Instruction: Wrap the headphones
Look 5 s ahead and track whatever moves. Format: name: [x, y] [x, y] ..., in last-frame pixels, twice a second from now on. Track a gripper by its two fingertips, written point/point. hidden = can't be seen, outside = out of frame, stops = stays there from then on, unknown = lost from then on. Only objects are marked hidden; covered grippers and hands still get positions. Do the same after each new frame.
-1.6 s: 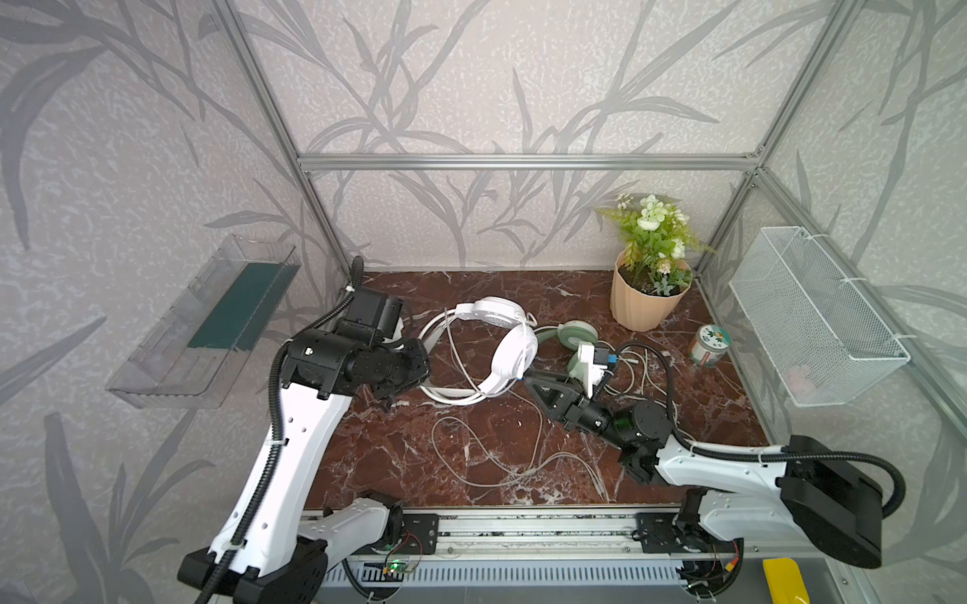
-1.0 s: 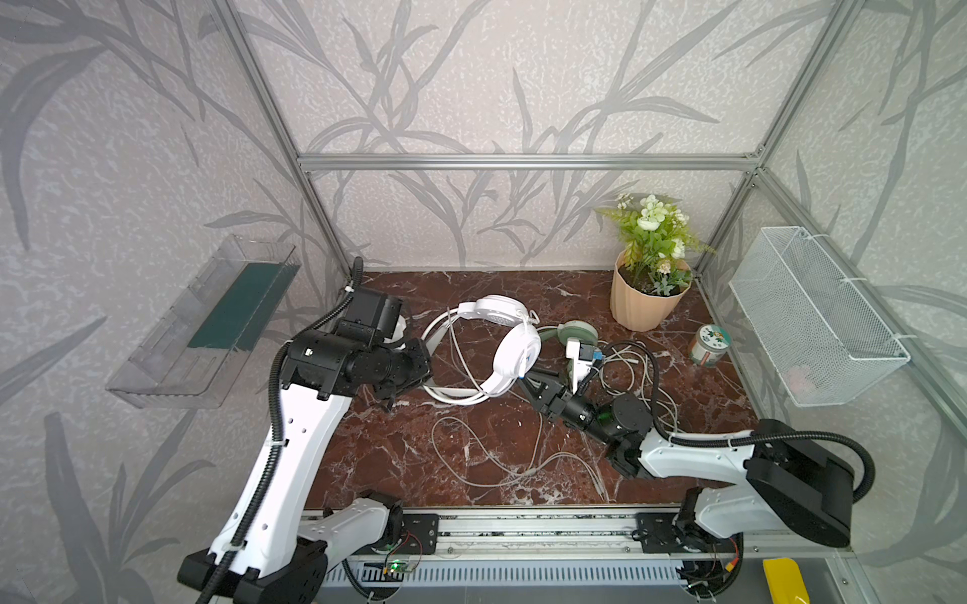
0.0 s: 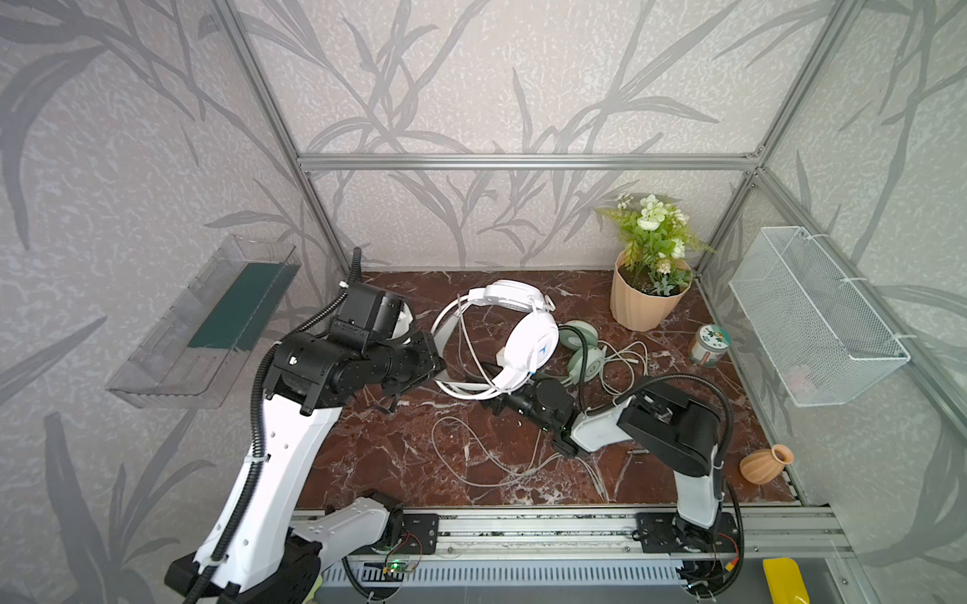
white wired headphones: [499, 340] [501, 340] [502, 341] [495, 338] [480, 325] [474, 333] [472, 355] [475, 374] [482, 388] [491, 395] [500, 395]
left gripper: [444, 358]/[443, 367] [445, 359]/[444, 368] [444, 358]/[442, 368] [436, 350]/[434, 359] [426, 331]/[425, 340] [425, 335]/[423, 344] [428, 353]/[426, 362] [433, 368]/[432, 377] [442, 381]/[441, 390] [448, 389]/[447, 398] [451, 390]/[451, 399]
right gripper: [482, 393]/[481, 397] [489, 376]/[486, 380] [505, 370]/[502, 374] [513, 388]/[511, 393] [501, 411]/[499, 416] [501, 422]/[498, 426] [509, 427]/[506, 432] [509, 415]/[506, 419] [499, 381]/[496, 385] [508, 335]/[505, 339] [512, 308]/[509, 313]

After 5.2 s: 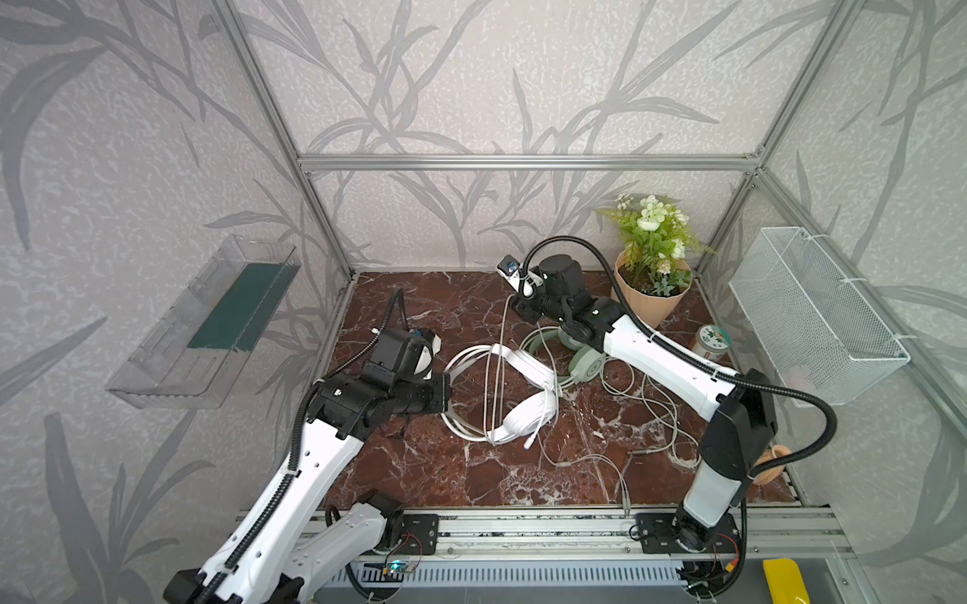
white wired headphones: [503, 394] [506, 390] [510, 389] [513, 391] [516, 392] [516, 386] [511, 373] [500, 355] [499, 359] stops
left gripper: [452, 390]/[452, 399] [454, 382]/[453, 391] [458, 379]/[457, 388] [463, 380]/[462, 389] [469, 380]/[467, 389] [471, 376]/[469, 385] [466, 370]/[465, 379] [457, 363]/[456, 372] [454, 366]/[452, 375] [450, 373]/[449, 382] [447, 371]/[446, 381]
right gripper: [512, 300]/[509, 305] [507, 298]/[504, 303] [506, 291]/[503, 296] [507, 280]/[505, 286] [509, 269]/[507, 275] [519, 294]/[518, 300] [548, 333]/[546, 340] [553, 379]/[553, 386] [571, 369]/[571, 378] [551, 343]/[551, 353] [589, 358]/[574, 379]

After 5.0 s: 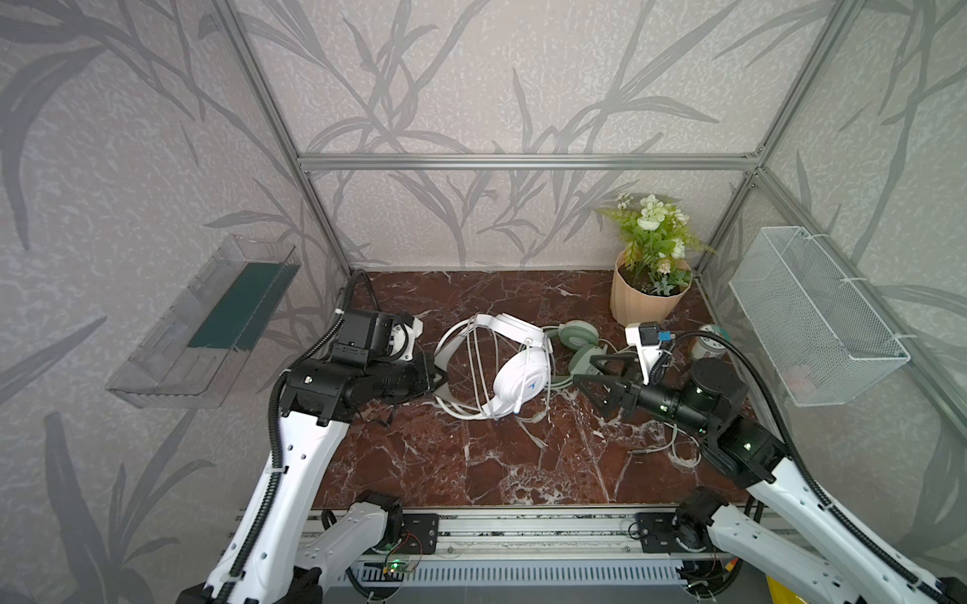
white wired headphones: [496, 365] [496, 365] [496, 365] [496, 365] [496, 365] [494, 367] [494, 367] [494, 348] [496, 333] [497, 329] [490, 325]
left gripper: [447, 371]/[446, 381] [447, 370]/[446, 379] [447, 370]/[446, 379] [447, 370]/[446, 379] [447, 370]/[446, 379] [446, 371]/[444, 380] [446, 371]/[444, 381] [448, 357]/[448, 366] [450, 349]/[450, 358] [448, 348]/[448, 357] [438, 344]/[438, 353]
right gripper: [589, 358]/[574, 379] [547, 400]/[545, 432] [541, 394]/[533, 412] [544, 381]/[541, 412] [553, 385]/[547, 420] [557, 383]/[555, 393] [577, 333]/[575, 337] [549, 360]/[548, 365] [500, 387]/[499, 391] [485, 378]/[483, 383] [486, 387]/[485, 391]

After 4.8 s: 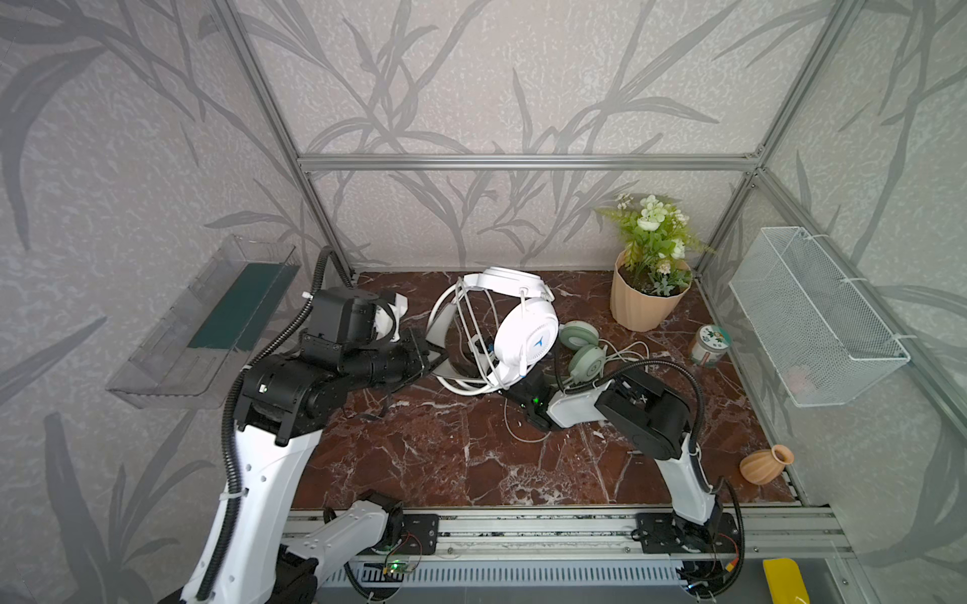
white wired headphones: [497, 329] [478, 319] [462, 325] [474, 374] [483, 394] [493, 406] [493, 368] [494, 331] [488, 291] [491, 270] [492, 270]
left gripper: [446, 349]/[446, 358] [428, 336]/[427, 345] [419, 335]/[417, 344] [436, 369]/[435, 378] [444, 385]/[442, 394] [449, 397]/[447, 406] [438, 363]/[438, 373] [428, 329]/[429, 340] [428, 294]/[431, 305] [429, 282]/[432, 293] [429, 282]/[432, 293]
right gripper: [483, 367]/[482, 371] [490, 417]/[488, 421] [500, 444]/[499, 448] [489, 396]/[487, 401] [499, 357]/[498, 362] [515, 320]/[514, 325] [512, 317]/[511, 322] [509, 314]/[508, 319] [514, 329]/[512, 334] [508, 346]/[506, 350] [502, 350]/[501, 354]

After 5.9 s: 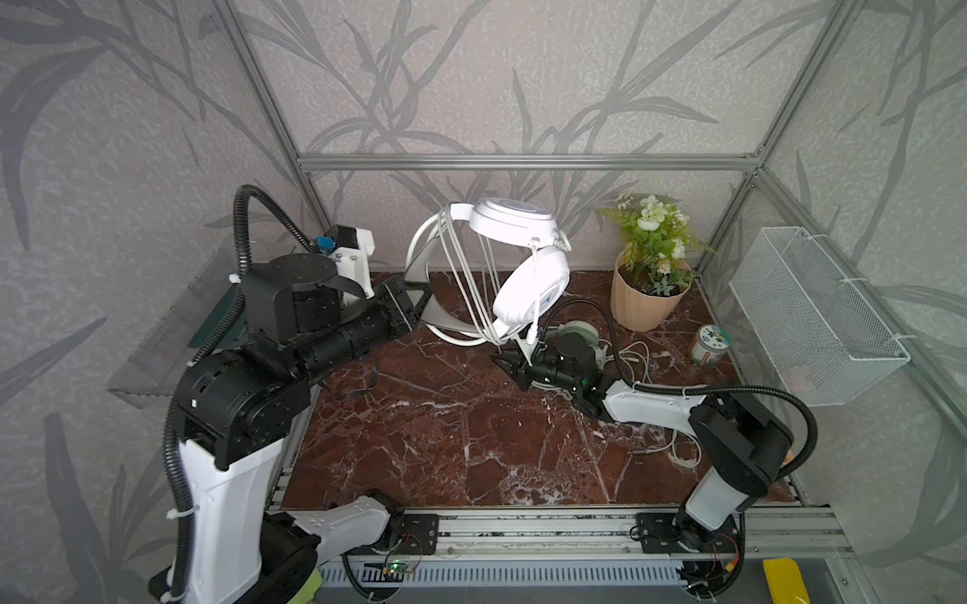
white wired headphones: [493, 270] [465, 266] [463, 299] [476, 355] [492, 388] [503, 384] [507, 375] [507, 373] [507, 372] [506, 370] [505, 358]
left gripper: [429, 282]/[432, 293] [405, 287]/[406, 296] [419, 313]/[418, 322] [438, 356]/[437, 365] [455, 383]/[454, 392] [466, 377]/[465, 387] [462, 374]/[462, 383] [456, 371]/[456, 381] [450, 367]/[450, 377] [444, 363]/[444, 374] [443, 354]/[443, 365]
right gripper: [493, 356]/[491, 361] [503, 409]/[502, 414] [515, 432]/[513, 437] [516, 407]/[514, 412] [512, 370]/[511, 374] [511, 322]/[509, 326] [528, 316]/[527, 320] [529, 315]/[528, 320] [526, 313]/[525, 318] [523, 311]/[522, 316] [510, 350]/[509, 356]

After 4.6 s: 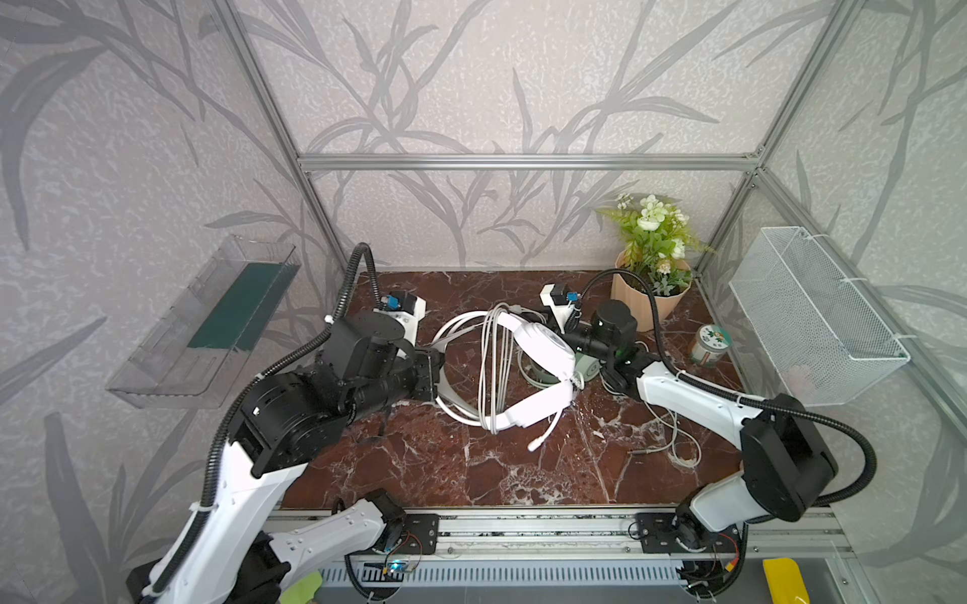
white wired headphones: [506, 370] [505, 354] [497, 332] [485, 316] [485, 318] [481, 329] [472, 341] [463, 329] stops
left gripper: [443, 362]/[443, 373] [444, 352]/[444, 363] [440, 340]/[441, 350] [436, 332]/[437, 342] [443, 333]/[443, 342] [443, 341]/[442, 350] [437, 347]/[436, 356] [433, 334]/[429, 343] [433, 329]/[426, 343] [433, 333]/[430, 353] [431, 343]/[440, 362]
right gripper: [523, 311]/[521, 316] [510, 351]/[509, 357] [494, 372]/[493, 377] [477, 392]/[476, 397] [488, 400]/[482, 412] [512, 404]/[501, 424] [535, 407]/[523, 430] [540, 413]/[528, 438] [545, 422]/[535, 439] [546, 428]/[540, 434] [547, 423]/[542, 429]

